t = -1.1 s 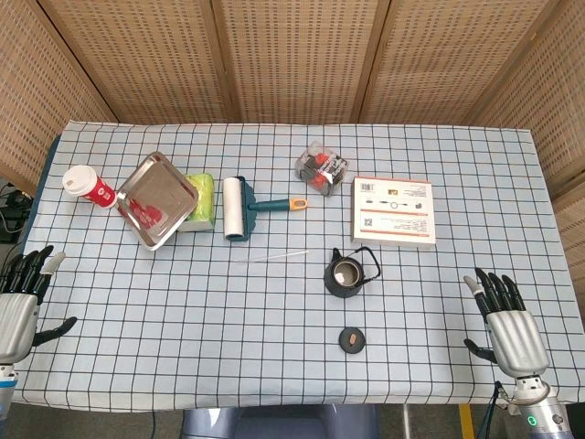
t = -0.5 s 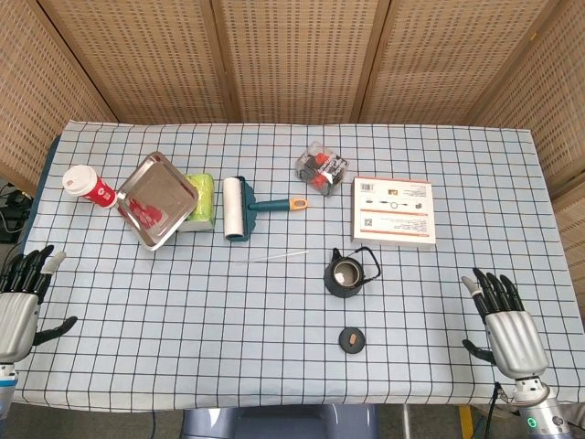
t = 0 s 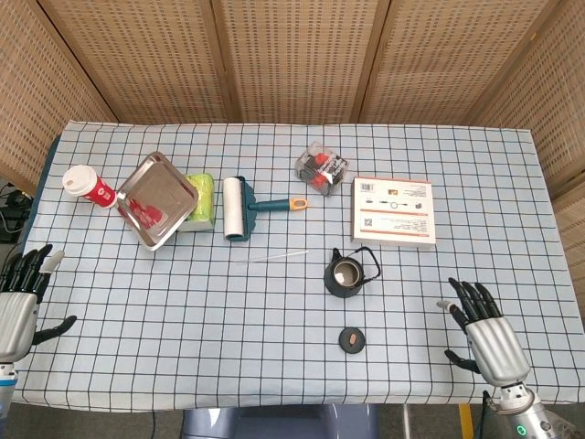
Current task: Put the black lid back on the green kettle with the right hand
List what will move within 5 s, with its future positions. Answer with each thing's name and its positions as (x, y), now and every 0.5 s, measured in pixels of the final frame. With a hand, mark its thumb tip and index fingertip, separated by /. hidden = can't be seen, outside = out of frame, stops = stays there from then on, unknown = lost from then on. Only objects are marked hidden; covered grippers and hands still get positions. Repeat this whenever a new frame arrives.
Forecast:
round black lid with wooden knob: (352, 340) (352, 340) (352, 340) (352, 340) (352, 340) (351, 340) (352, 339) (353, 339) (356, 333) (355, 313) (347, 288)
right robot hand: (446, 351)/(438, 304) (401, 365)/(385, 322) (378, 359)/(364, 322) (366, 358)/(353, 321) (359, 356)/(348, 322) (353, 355)/(344, 324) (351, 354)/(344, 324) (352, 353)/(345, 323) (354, 348)/(347, 318) (353, 329)/(346, 297) (347, 303)/(338, 272)

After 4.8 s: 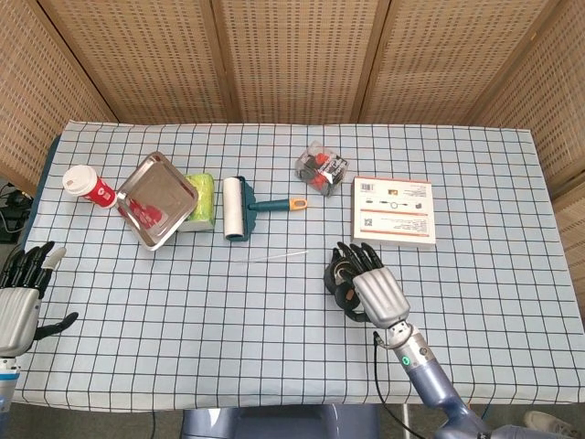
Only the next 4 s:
round black lid with wooden knob: (348, 295) (345, 276) stops
right robot hand: (346, 311)/(340, 279) (347, 292)/(335, 262) (348, 289)/(335, 259) (349, 289)/(335, 256) (351, 292)/(335, 250) (350, 297)/(331, 253) (349, 308)/(332, 271) (349, 309)/(334, 275) (351, 308)/(336, 275)

